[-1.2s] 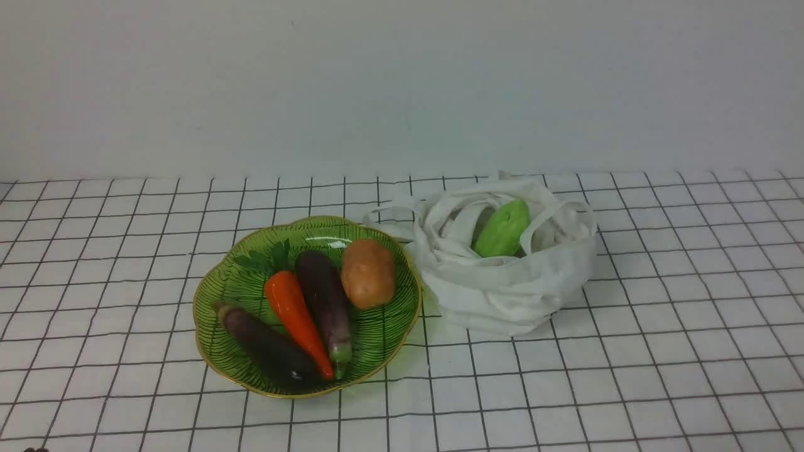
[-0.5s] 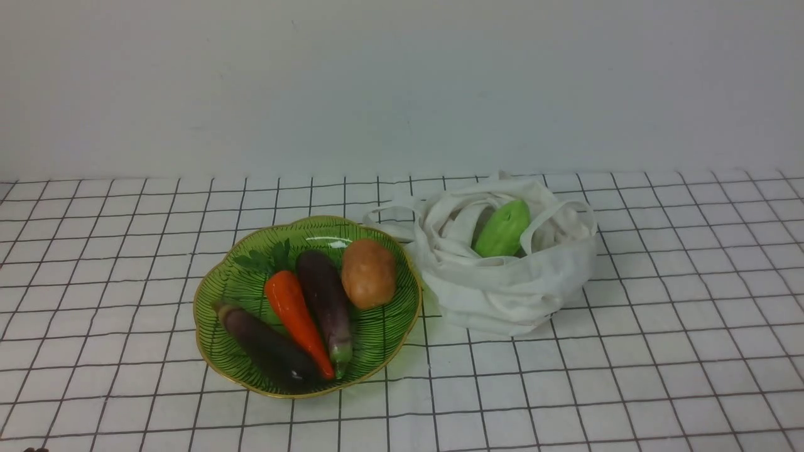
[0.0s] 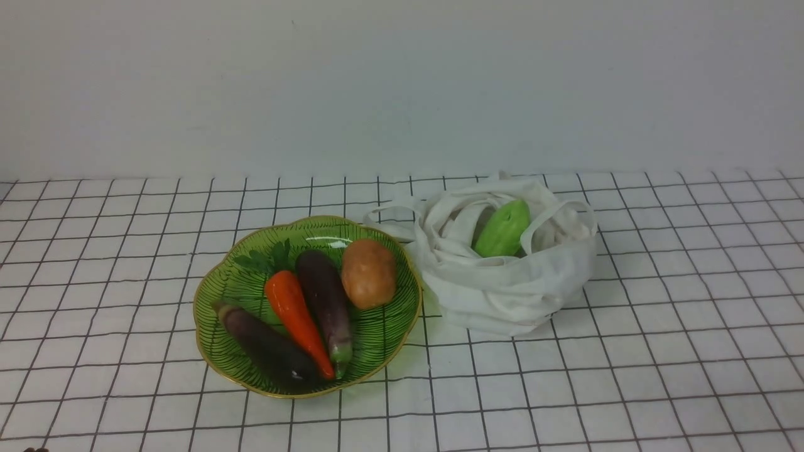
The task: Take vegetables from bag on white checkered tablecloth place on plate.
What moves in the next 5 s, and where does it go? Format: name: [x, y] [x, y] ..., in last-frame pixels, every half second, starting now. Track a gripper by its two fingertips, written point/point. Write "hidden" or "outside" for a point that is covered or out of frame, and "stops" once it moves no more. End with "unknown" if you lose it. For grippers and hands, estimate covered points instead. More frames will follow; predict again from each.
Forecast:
green cucumber: [492, 242] [492, 242] [492, 242] [492, 242] [492, 242] [492, 242] [484, 194] [429, 181] [347, 306] [360, 329] [367, 338]
robot's right gripper: outside outside outside [620, 217]/[620, 217] [524, 173]/[541, 168] [501, 218]/[533, 209] [510, 158]/[533, 151] [424, 104]/[448, 98] [354, 264]/[375, 256] [363, 276]/[401, 255] [465, 102]/[493, 85]

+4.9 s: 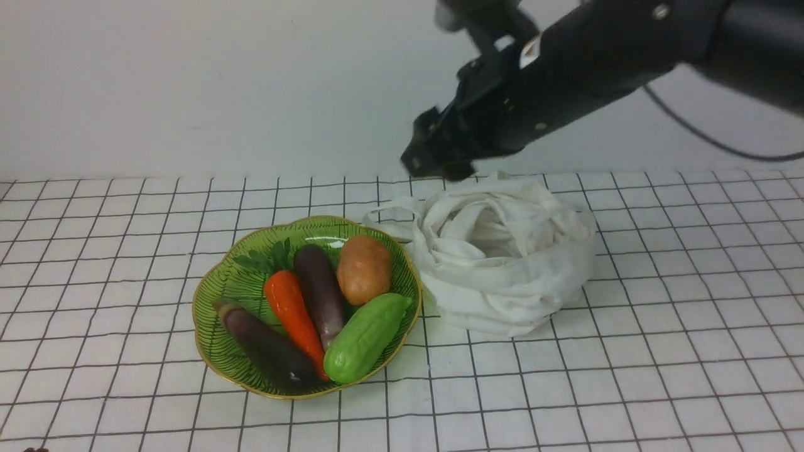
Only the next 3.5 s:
robot's right gripper: [418, 159]/[453, 136] outside outside outside outside outside outside outside

